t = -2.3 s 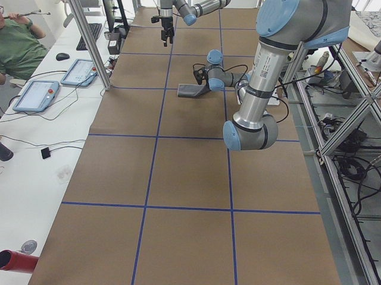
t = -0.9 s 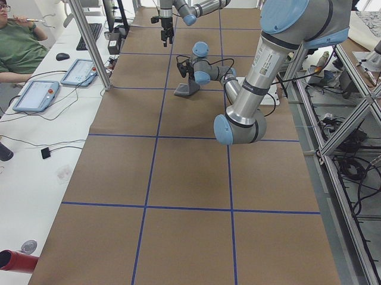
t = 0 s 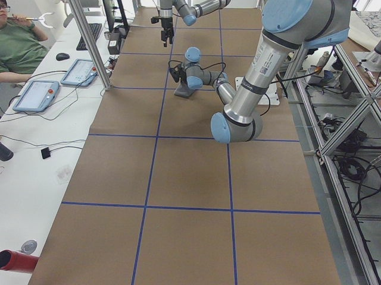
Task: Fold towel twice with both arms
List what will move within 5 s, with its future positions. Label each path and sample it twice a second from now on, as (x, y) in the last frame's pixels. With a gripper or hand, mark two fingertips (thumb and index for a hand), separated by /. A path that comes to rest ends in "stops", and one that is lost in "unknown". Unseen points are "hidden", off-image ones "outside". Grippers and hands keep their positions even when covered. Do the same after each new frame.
robot's left gripper: (182, 81)/(182, 81) (180, 84)/(180, 83) (176, 83)/(176, 83) (174, 88)/(169, 82) (174, 89)/(165, 79) (167, 88)/(159, 77) (160, 100)/(152, 89) (159, 106)/(151, 94) stops
robot's right gripper: (166, 47)/(171, 44) (166, 48)/(171, 45) (166, 48)/(171, 45) (166, 48)/(171, 45) (166, 48)/(171, 45) (167, 51)/(172, 48) (170, 62)/(173, 59) (174, 77)/(174, 73) (178, 82)/(176, 78) (179, 84)/(177, 81) (179, 85)/(178, 83)

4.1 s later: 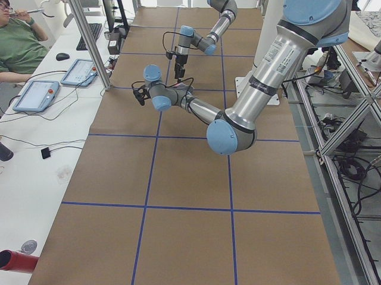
hand on the right: (14, 14)/(11, 14) (14, 14)/(11, 13) (14, 14)/(11, 13) (14, 14)/(11, 13) (14, 13)/(11, 12) (14, 12)/(12, 10) (14, 11)/(12, 9) (14, 11)/(12, 10) (15, 11)/(13, 10) (17, 11)/(15, 9) (18, 11)/(18, 8)
robot's left gripper: (158, 108)/(151, 96) (158, 108)/(151, 97) (158, 109)/(151, 97) (159, 109)/(151, 98) (159, 110)/(151, 98) (159, 110)/(151, 98) (159, 110)/(152, 98) (159, 109)/(151, 98) (153, 111)/(146, 98) (136, 141)/(135, 126) (123, 175)/(129, 158)
robot's right gripper: (179, 83)/(176, 79) (179, 85)/(177, 82) (180, 85)/(178, 84) (180, 86)/(179, 84) (178, 84)/(178, 84) (174, 80)/(174, 80) (173, 79)/(173, 79) (165, 74)/(164, 71) (158, 60)/(157, 55) (155, 40)/(153, 33) (162, 17)/(159, 11)

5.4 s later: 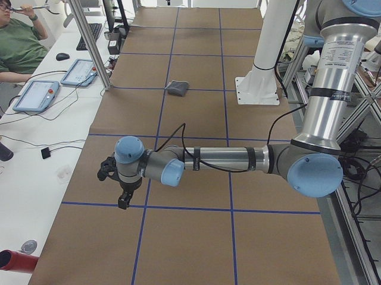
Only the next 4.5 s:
hand on the right: (18, 11)/(20, 8) (18, 11)/(20, 8) (18, 11)/(20, 8) (18, 10)/(20, 7) (15, 4)/(18, 1) (24, 3)/(27, 1) (32, 2)/(36, 1) (29, 3)/(31, 1) (27, 4)/(27, 1) (26, 4)/(24, 1)
robot's left gripper: (127, 205)/(137, 185) (141, 225)/(149, 203) (146, 213)/(152, 192) (161, 202)/(165, 181) (165, 207)/(169, 185) stops
robot's right gripper: (170, 6)/(168, 1) (178, 3)/outside (181, 4)/outside (184, 5)/(183, 0) (186, 6)/(186, 2) (187, 3)/outside (191, 4)/outside stops

